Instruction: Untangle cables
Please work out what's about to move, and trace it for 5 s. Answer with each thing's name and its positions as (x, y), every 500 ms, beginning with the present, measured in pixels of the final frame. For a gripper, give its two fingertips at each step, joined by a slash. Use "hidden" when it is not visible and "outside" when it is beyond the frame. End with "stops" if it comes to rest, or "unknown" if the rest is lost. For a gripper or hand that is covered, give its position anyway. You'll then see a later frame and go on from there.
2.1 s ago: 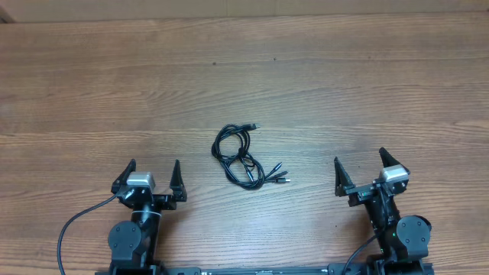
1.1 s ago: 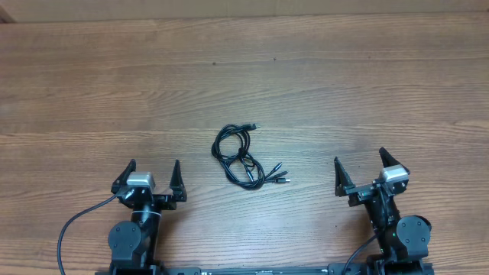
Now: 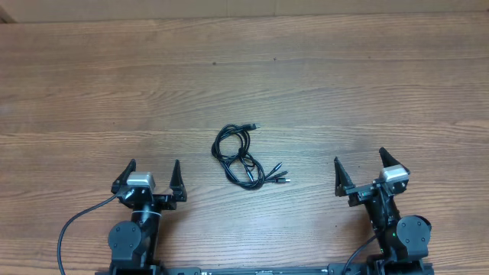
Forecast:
robot's left gripper: (137, 161)/(177, 161) (137, 161)/(177, 161) (137, 161)/(177, 161) (137, 161)/(177, 161) (137, 161)/(177, 161) (137, 161)/(177, 161) (136, 169)/(176, 168) (134, 169)/(175, 168) (138, 164)/(177, 162) (146, 159)/(183, 159) (156, 158)/(191, 159)

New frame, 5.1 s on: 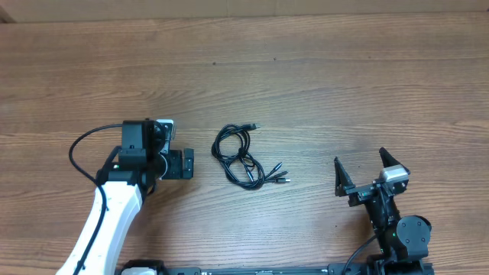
robot's left gripper: (157, 159)/(192, 160) (161, 158)/(195, 161) (161, 158)/(195, 161) (161, 158)/(195, 160) (161, 157)/(195, 160) (162, 155)/(196, 158) (165, 148)/(199, 154) (181, 139)/(214, 151) (182, 148)/(215, 155) stops

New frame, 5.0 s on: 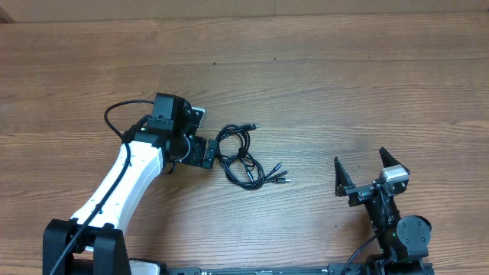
black cable bundle: (242, 157) (242, 157) (242, 157) (242, 157) (242, 157) (244, 158) (244, 159) (244, 160) (248, 163) (252, 167) (259, 160)
robot's left gripper: (182, 148)/(215, 155) (182, 148)/(215, 155) (182, 147)/(215, 154) (182, 148)/(215, 153) (189, 155)/(223, 153) (197, 163)/(229, 154) (207, 160)/(220, 156) (211, 154)/(218, 152) (216, 161)/(230, 157) (223, 159)/(226, 158) (234, 142)/(235, 142)

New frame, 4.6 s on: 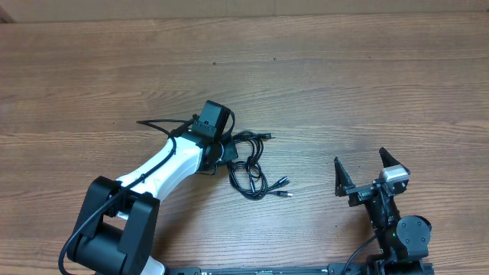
black cable bundle: (252, 167) (261, 159) (259, 151) (263, 153) (271, 157) (277, 163) (277, 158) (279, 152) (283, 150) (274, 147) (272, 152)
robot's left gripper: (224, 156)/(226, 156) (240, 140)/(241, 140) (246, 128)/(247, 128) (256, 140)/(256, 140) (264, 140)/(264, 140) (274, 156)/(274, 156) (275, 133)/(275, 134) (269, 120)/(269, 121) stops
robot's right gripper: (338, 159)/(378, 149) (338, 159)/(378, 149) (338, 159)/(378, 149) (339, 158)/(380, 147) (337, 166)/(380, 145) (307, 170)/(327, 138) (298, 186)/(297, 159) (300, 191)/(296, 159) (300, 186)/(298, 148) (297, 172)/(302, 137) (298, 152)/(298, 151)

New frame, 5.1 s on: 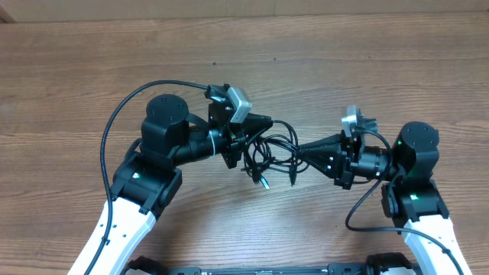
black cable bundle: (272, 153) (256, 136) (240, 122) (222, 124) (218, 125) (218, 125) (218, 124) (217, 122) (217, 121) (216, 123) (228, 134)
robot's left gripper: (270, 121)/(270, 121) (257, 102)/(257, 102) (214, 83)/(214, 83) (217, 98)/(217, 98) (185, 142)/(216, 122) (168, 158)/(191, 130) (174, 155)/(192, 128) (178, 146)/(189, 129) (180, 140)/(188, 127) (182, 140)/(182, 140) (203, 119)/(203, 119)

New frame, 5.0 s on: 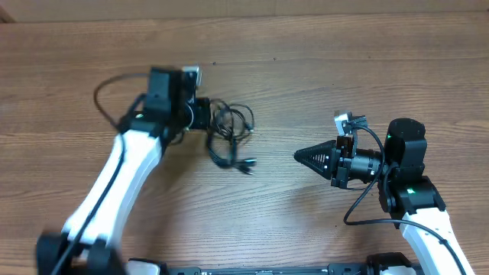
black cable bundle: (228, 135) (234, 154) (233, 148) (233, 161) (233, 170) stops
robot's left gripper: (205, 113)/(205, 113) (220, 100)/(220, 100) (231, 115)/(231, 116) (242, 121)/(242, 121) (228, 138)/(228, 138) (202, 153)/(221, 152) (194, 153)/(228, 151) (196, 154)/(230, 152) (202, 152)/(222, 150) (208, 148)/(222, 148) (209, 151)/(222, 151)
robot's right gripper: (296, 155)/(296, 155) (296, 151)/(297, 150) (296, 149)/(299, 138) stops

